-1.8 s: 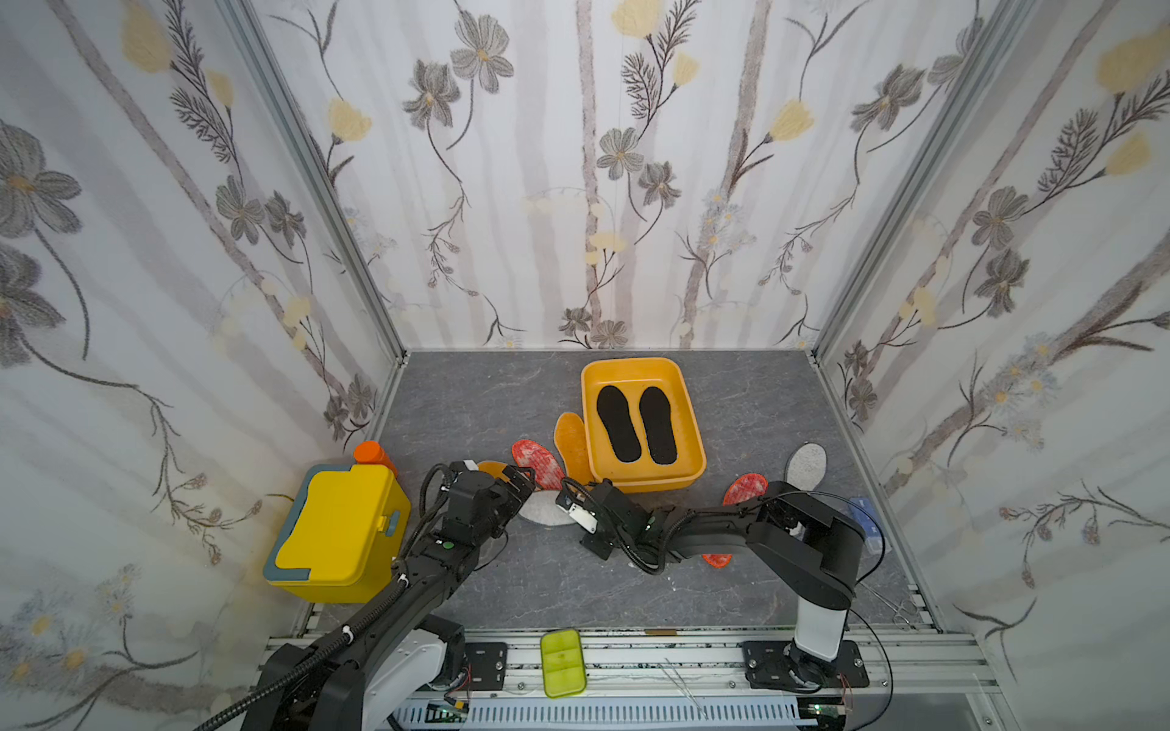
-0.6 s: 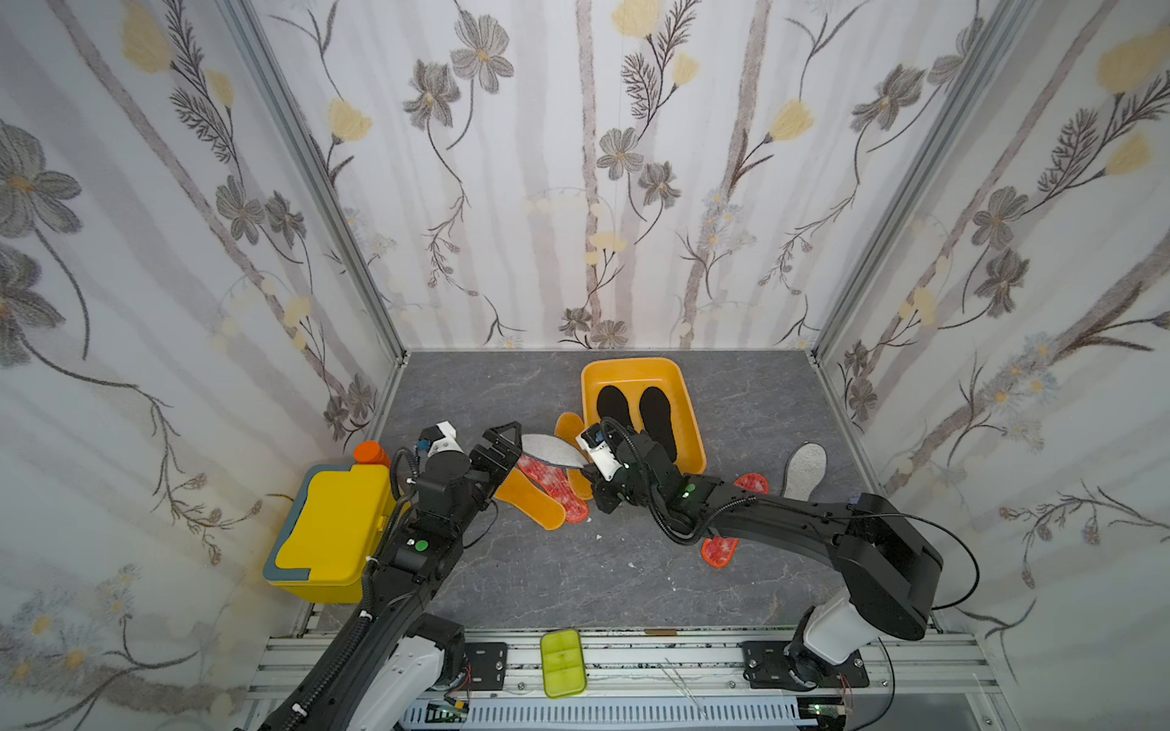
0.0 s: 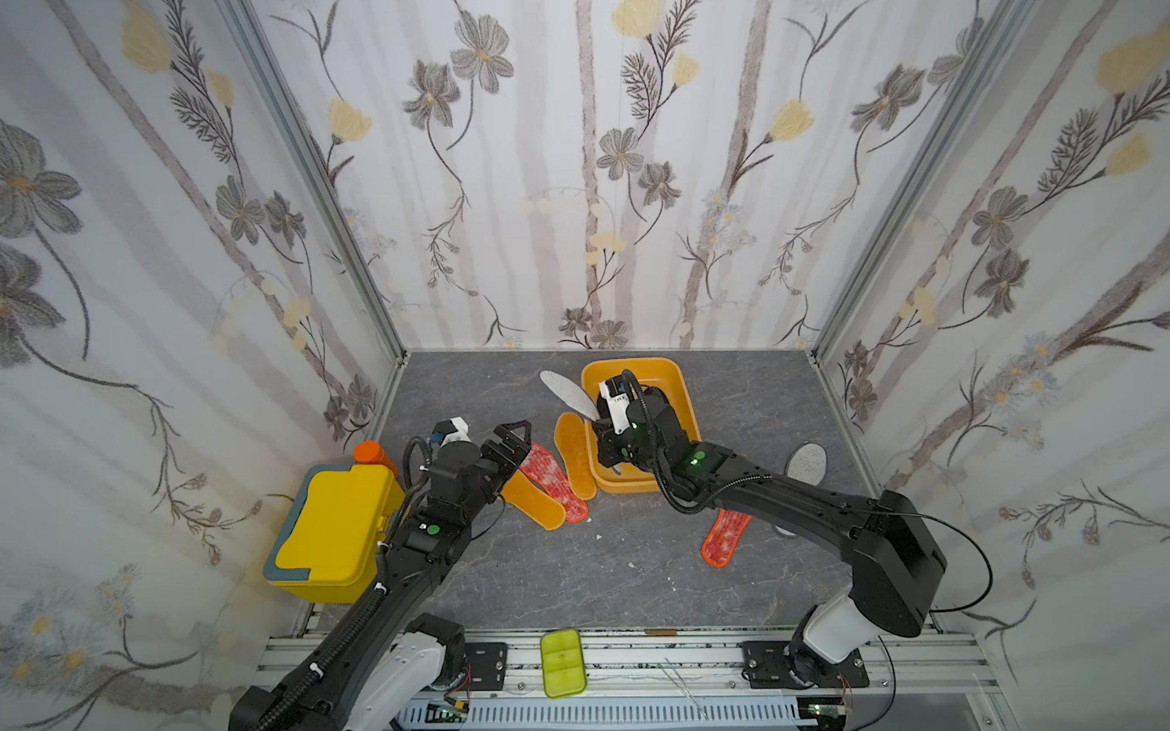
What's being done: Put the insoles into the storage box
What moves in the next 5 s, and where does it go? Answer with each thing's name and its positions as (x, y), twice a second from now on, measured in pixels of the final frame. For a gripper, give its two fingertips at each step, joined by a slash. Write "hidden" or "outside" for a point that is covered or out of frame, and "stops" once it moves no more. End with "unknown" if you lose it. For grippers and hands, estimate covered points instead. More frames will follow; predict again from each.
white insole: (581, 409) (580, 415) (576, 417) (572, 418) (576, 421) (586, 418) (599, 414) (610, 419) stops
robot's left gripper: (507, 455)/(528, 424) (545, 426)/(563, 400) (559, 423)/(573, 404) (565, 417)/(573, 407) (574, 408)/(576, 407) (569, 396)/(570, 395) (604, 392)/(605, 392) (615, 402)/(616, 402) stops
robot's right gripper: (593, 425)/(593, 425) (592, 430)/(593, 430) (590, 433)/(591, 433) (586, 436)/(587, 436) (590, 435)/(590, 435) (619, 425)/(640, 415) (638, 427)/(650, 417) (629, 425)/(638, 418) (626, 433)/(630, 428) stops

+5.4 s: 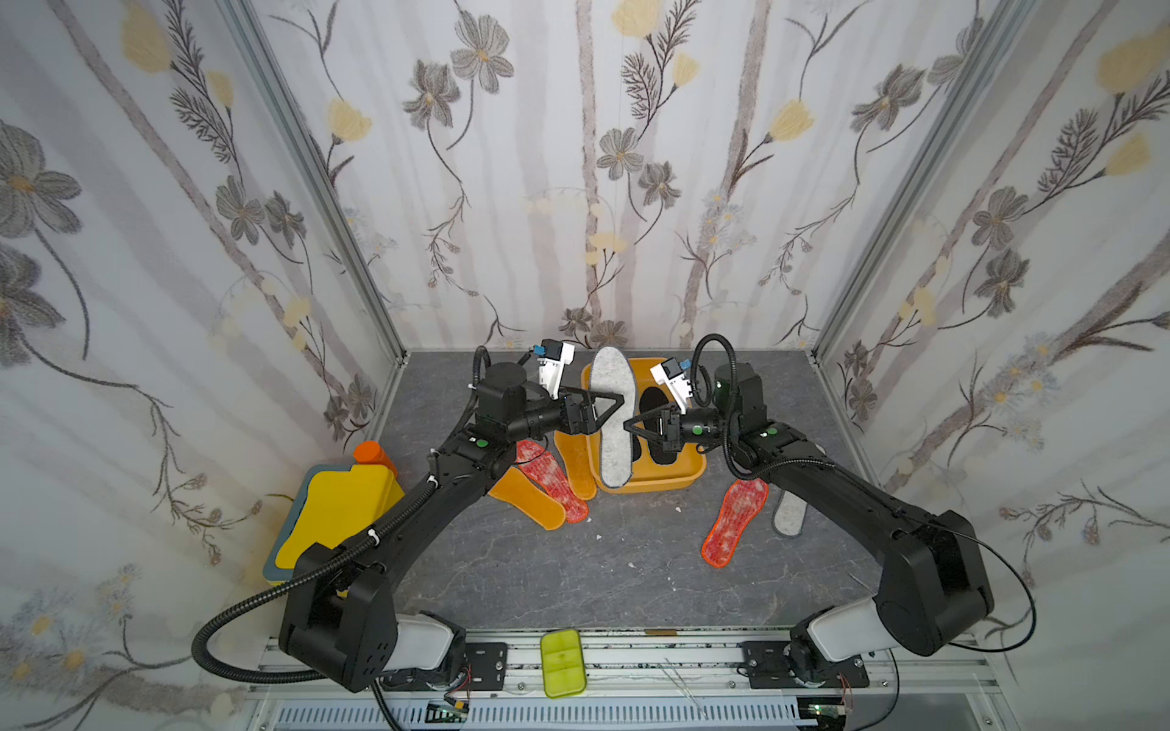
robot's left gripper: (595, 394)/(623, 399) (547, 405)/(584, 400) (537, 419)/(574, 409) stops
robot's right gripper: (624, 426)/(625, 426) (628, 397)/(628, 397) (629, 405)/(630, 405) (626, 417)/(627, 417) (624, 420)/(625, 420) (626, 420)/(627, 420) (623, 409)/(624, 409) (629, 408)/(629, 408) (629, 415)/(629, 415) stops

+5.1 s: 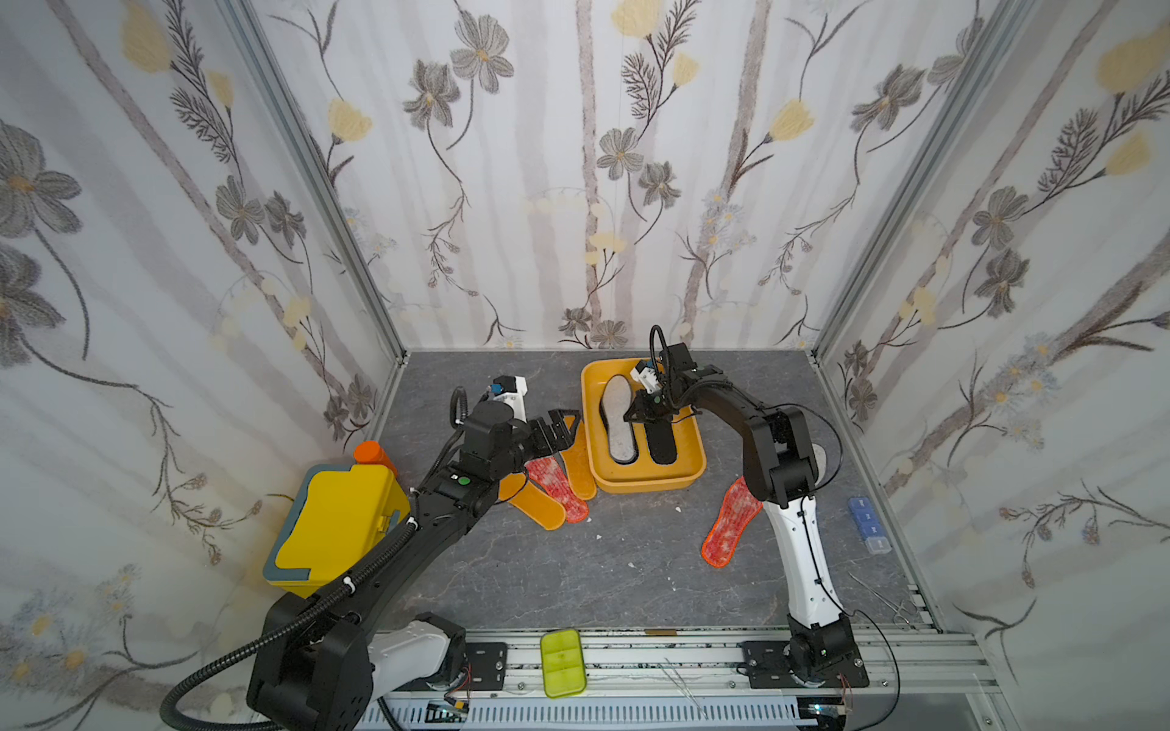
white insole: (801, 486) (801, 486) (801, 486) (801, 486) (801, 486) (801, 486) (796, 484) (787, 479) (781, 474) (780, 462) (753, 407)
robot's right gripper: (626, 418)/(628, 418) (622, 409)/(633, 411) (628, 396)/(643, 398) (713, 387)/(732, 393) (784, 460)/(806, 477) (794, 484)/(817, 503) (795, 480)/(814, 495) (786, 474)/(796, 480) (787, 476)/(788, 477) (791, 457)/(792, 457) (764, 394)/(765, 394)

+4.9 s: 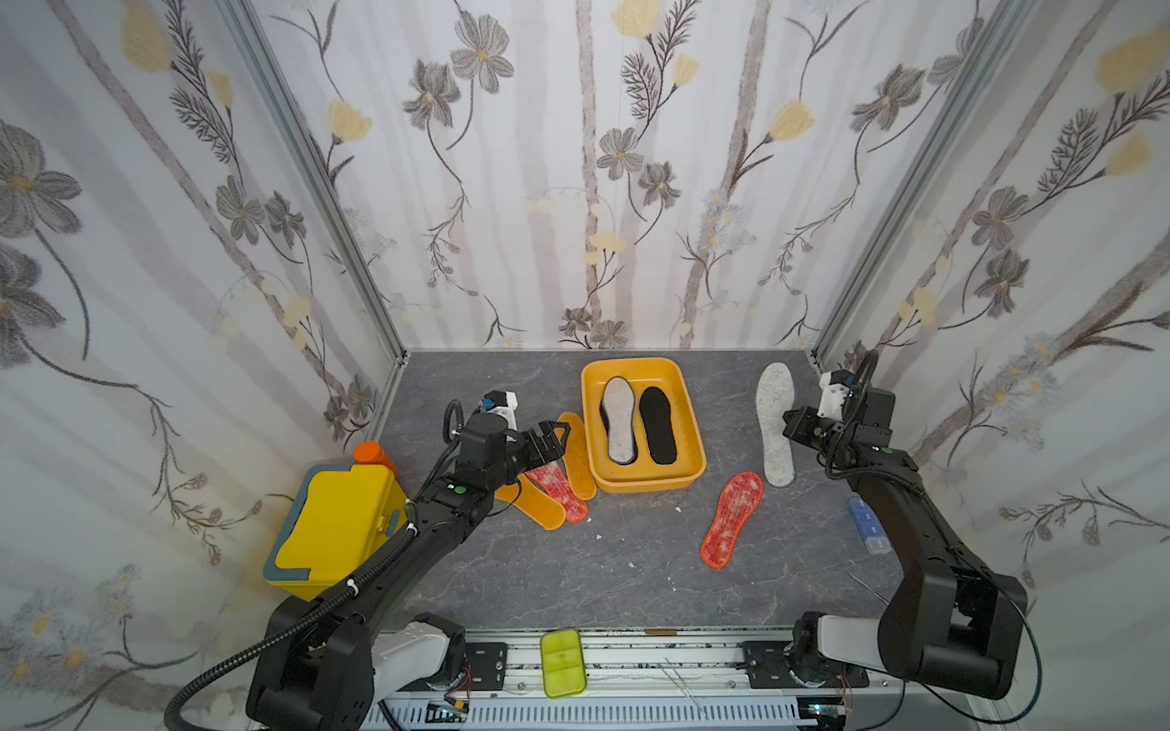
white insole: (775, 420) (693, 371) (660, 404) (657, 412) stops
robot's left gripper: (534, 440)/(568, 426) (534, 447)/(567, 432) (532, 448)/(566, 433) (531, 448)/(564, 432) (530, 448)/(564, 433) (529, 450)/(563, 434) (529, 451)/(562, 435) (528, 454)/(561, 438) (527, 457)/(561, 440) (529, 471)/(557, 447) (506, 504)/(522, 462)
robot's right gripper: (784, 414)/(785, 415) (704, 366)/(705, 366) (668, 394)/(669, 394) (663, 404)/(663, 404) (663, 405)/(664, 405) (665, 412)/(665, 412) (660, 408)/(669, 411) (659, 401)/(670, 406) (659, 395)/(671, 399) (645, 398)/(657, 399) (618, 422)/(628, 418)

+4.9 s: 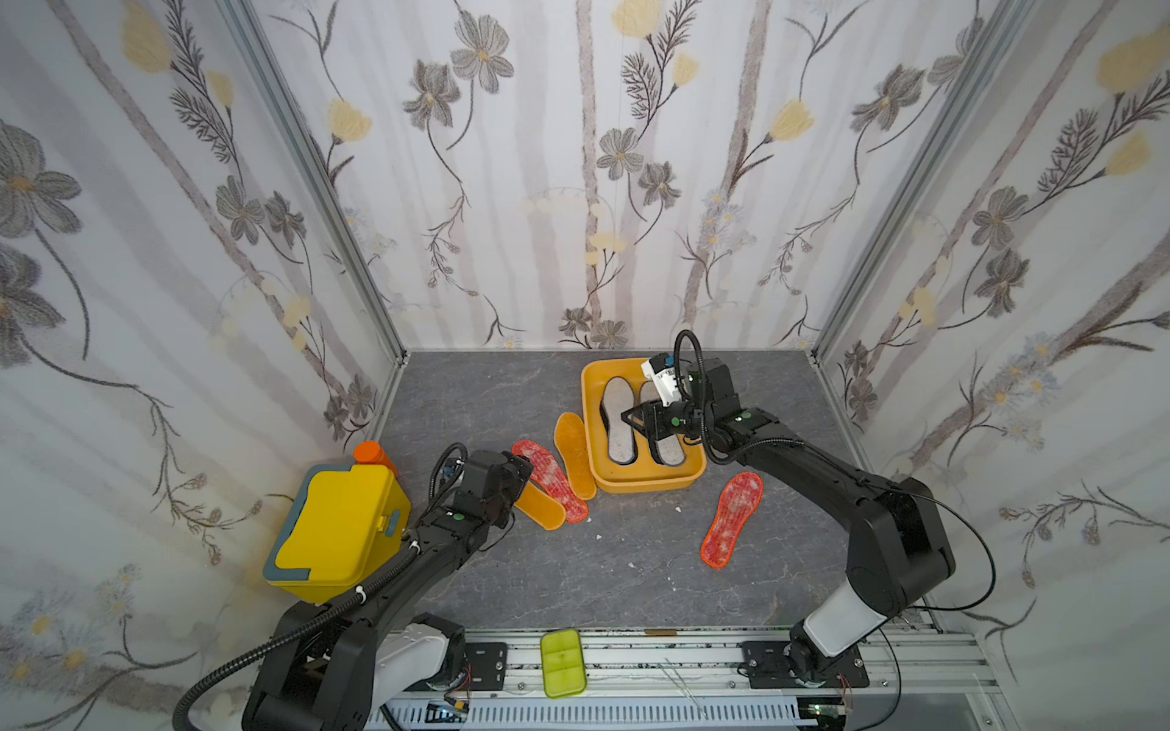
red patterned insole: (733, 517) (733, 517) (733, 517) (733, 517) (733, 517) (729, 511) (728, 503) (728, 501) (727, 485) (689, 444) (651, 402)
robot's left gripper: (508, 499)/(526, 459) (505, 510)/(520, 466) (517, 492)/(536, 450) (526, 474)/(554, 439) (538, 469)/(569, 440) (536, 463)/(569, 437) (534, 461)/(567, 434) (530, 463)/(563, 436) stops
robot's right gripper: (622, 417)/(633, 413) (623, 434)/(633, 428) (682, 441)/(695, 442) (709, 480)/(724, 487) (722, 503)/(742, 514) (725, 502)/(746, 513) (727, 491)/(742, 498) (734, 493)/(735, 493) (749, 471)/(750, 471) (747, 403)/(748, 403) (658, 389)/(658, 389)

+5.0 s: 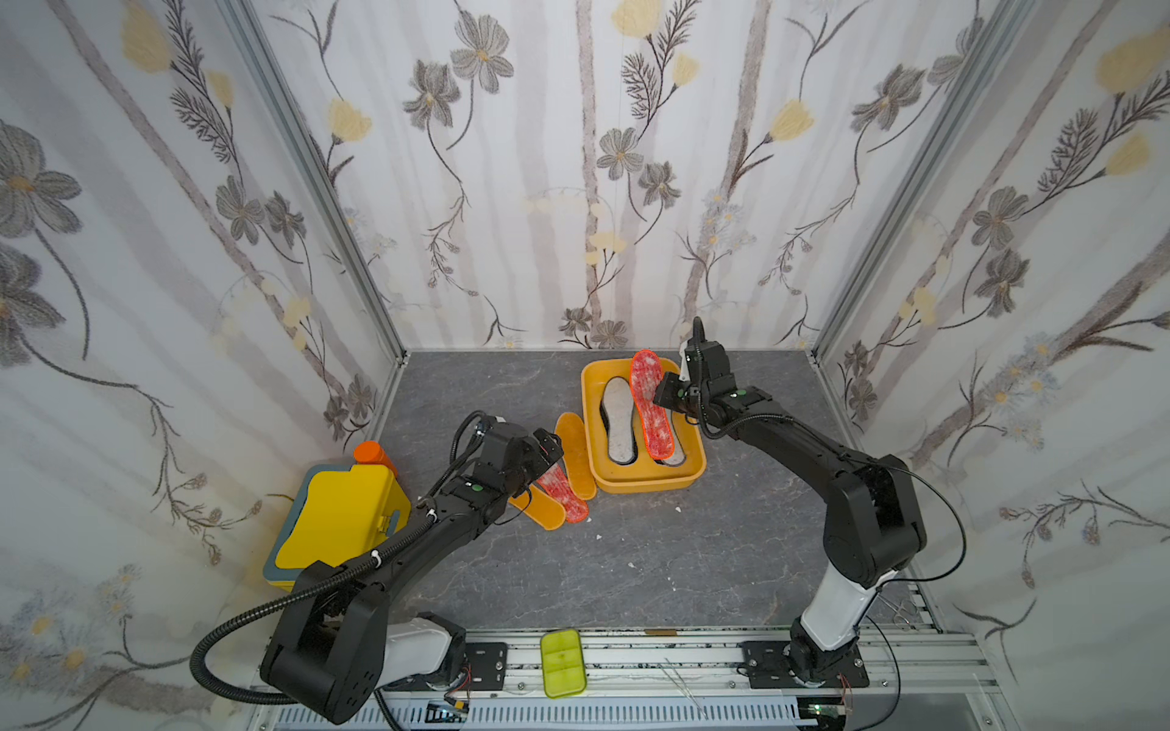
red patterned insole: (651, 402) (623, 411) stops
robot's left gripper: (528, 468)/(558, 439) (527, 467)/(558, 439) (527, 470)/(557, 441) (527, 469)/(557, 440) (526, 473)/(556, 444) (524, 479)/(551, 447) (537, 474)/(561, 438) (538, 484)/(565, 450) (539, 488)/(562, 459) stops
robot's right gripper: (658, 389)/(658, 389) (631, 396)/(632, 396) (626, 401)/(626, 401) (625, 406)/(627, 407) (624, 399)/(637, 405) (633, 380)/(648, 383) (639, 383)/(652, 383) (649, 391)/(661, 391) (658, 393)/(668, 393) stops

